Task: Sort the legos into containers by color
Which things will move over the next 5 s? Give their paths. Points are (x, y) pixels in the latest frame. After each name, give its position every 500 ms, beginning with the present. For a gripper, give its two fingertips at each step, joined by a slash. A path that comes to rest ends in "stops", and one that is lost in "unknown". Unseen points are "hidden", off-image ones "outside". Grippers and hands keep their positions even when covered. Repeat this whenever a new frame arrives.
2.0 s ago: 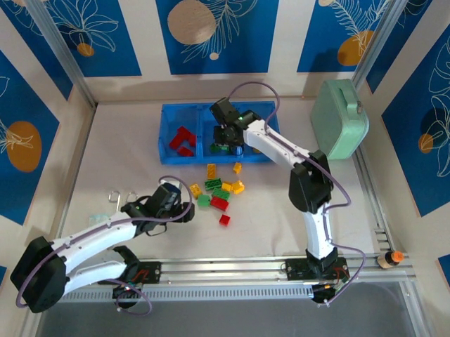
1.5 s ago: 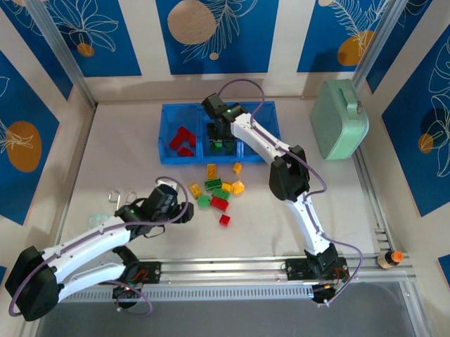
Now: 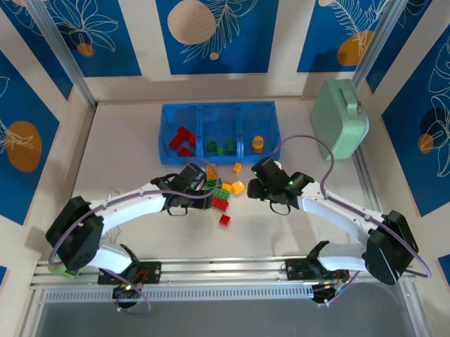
robot's left gripper: (193, 198)/(208, 200) (196, 200)/(210, 203) (200, 198)/(210, 200) (201, 179)/(211, 180) (208, 150)/(217, 152) (208, 132)/(223, 134) (197, 136)/(217, 139) (170, 183)/(190, 184) (146, 196)/(166, 191) (145, 200)/(165, 194) (146, 201)/(165, 195)
robot's right gripper: (254, 189)/(269, 191) (257, 190)/(271, 193) (258, 190)/(272, 192) (260, 189)/(275, 192) (265, 191)/(279, 194) (266, 194)/(280, 197) (257, 197)/(274, 199) (222, 187)/(239, 184) (188, 186)/(204, 180) (186, 190)/(199, 184) (188, 191)/(199, 185)

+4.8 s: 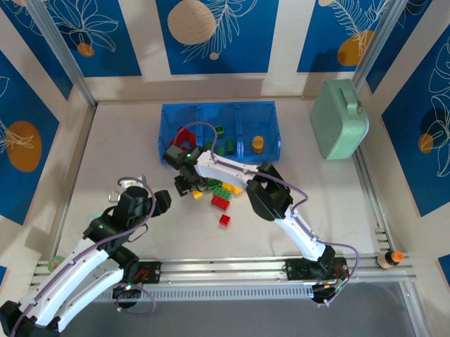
yellow lego brick: (195, 190) (195, 190) (195, 190) (230, 162) (252, 145) (251, 147) (247, 149) stops
robot's left gripper: (146, 200)/(165, 194) (148, 201)/(166, 196) (148, 201)/(167, 196) (154, 198)/(172, 194) (163, 199)/(181, 196) (170, 200)/(187, 198) (180, 193)/(197, 192) (195, 184)/(213, 184) (203, 180)/(221, 180) (206, 180)/(224, 180) (206, 181)/(223, 183)
robot's right gripper: (186, 192)/(199, 185) (191, 192)/(204, 185) (193, 192)/(201, 188) (207, 164)/(215, 162) (255, 143)/(263, 143) (247, 132)/(267, 132) (247, 156)/(268, 156) (254, 190)/(276, 191) (258, 192)/(279, 194) (263, 191)/(283, 194) (262, 192)/(283, 195)

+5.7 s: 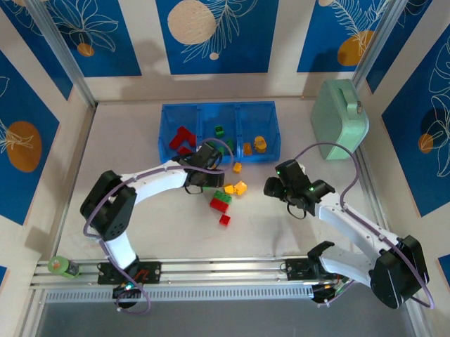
long dark green lego brick: (211, 185) hidden (215, 141) stops
chunky yellow lego brick: (240, 188) (240, 188) (240, 188) (240, 188) (240, 188) (240, 188) hidden (257, 147) (258, 149) hidden (259, 150)
robot's left gripper: (204, 179)/(219, 180) (209, 144)/(223, 145) (203, 128)/(223, 128) (188, 153)/(208, 153) (173, 188)/(193, 188) (171, 195)/(190, 194) (171, 196)/(190, 195) (169, 194)/(188, 193) (168, 195)/(187, 194) (183, 183)/(203, 183) (200, 174)/(218, 176)
robot's right gripper: (272, 187)/(292, 193) (271, 194)/(291, 199) (269, 195)/(289, 200) (248, 191)/(268, 191) (234, 190)/(250, 186) (236, 191)/(248, 186) (239, 185)/(249, 181) (252, 145)/(262, 144) (251, 139)/(269, 137) (251, 153)/(271, 152) (265, 190)/(284, 191)

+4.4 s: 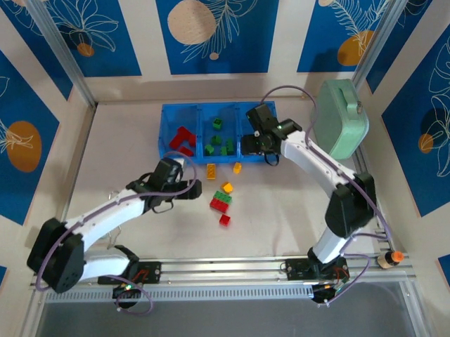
chunky yellow lego brick: hidden (259, 150) (259, 150) (259, 150) (259, 150) (259, 150) (268, 150) (268, 150) hidden hidden hidden
long yellow lego brick: (211, 171) (211, 171) hidden hidden hidden hidden hidden (245, 128) stops
robot's left gripper: (178, 188)/(198, 188) (197, 176)/(216, 177) (206, 176)/(220, 178) (208, 179)/(215, 181) (220, 160)/(227, 163) (248, 139)/(255, 141) (237, 135)/(255, 143) (203, 167)/(220, 173) (180, 195)/(197, 198) (176, 200)/(193, 203) (177, 199)/(194, 202)
robot's right gripper: (249, 148)/(269, 147) (263, 183)/(282, 183) (269, 197)/(288, 200) (269, 196)/(288, 199) (271, 196)/(290, 200) (277, 195)/(296, 200) (277, 199)/(296, 203) (257, 186)/(274, 189) (231, 167)/(244, 168) (231, 165)/(243, 166) (233, 163)/(243, 164)

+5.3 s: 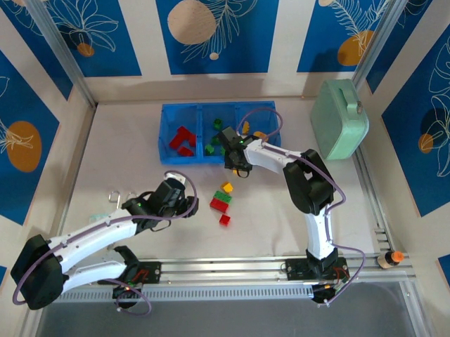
small yellow lego brick: (236, 169) (236, 169) (236, 169) hidden hidden (257, 148) hidden hidden (258, 150) (258, 150) hidden
robot's right gripper: (234, 164)/(244, 165) (235, 164)/(244, 165) (236, 165)/(244, 166) (239, 169)/(243, 170) (251, 164)/(255, 164) (256, 134)/(268, 136) (237, 160)/(256, 159) (222, 182)/(238, 177) (221, 188)/(233, 184) (228, 188)/(235, 186) (251, 152)/(258, 152)

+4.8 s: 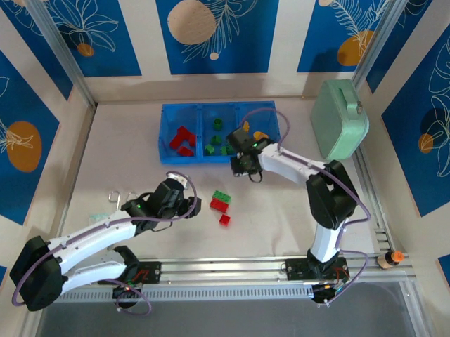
square yellow lego brick: hidden (253, 146) (249, 142) (246, 139) stops
long green lego brick: (222, 197) (222, 197) (222, 197) (222, 197) hidden hidden hidden hidden (220, 147) (218, 148) (216, 148)
robot's left gripper: (183, 199)/(198, 202) (183, 199)/(198, 202) (186, 202)/(202, 205) (205, 193)/(222, 200) (213, 191)/(230, 201) (217, 194)/(230, 202) (214, 180)/(227, 186) (209, 145)/(223, 148) (210, 133)/(227, 136) (199, 134)/(218, 138) (174, 166)/(193, 168)
robot's right gripper: (240, 170)/(247, 169) (251, 140)/(260, 140) (248, 149)/(267, 148) (261, 168)/(282, 170) (271, 181)/(292, 185) (273, 181)/(294, 187) (275, 184)/(295, 190) (272, 189)/(291, 194) (266, 192)/(286, 195) (250, 196)/(270, 193) (219, 198)/(237, 188)

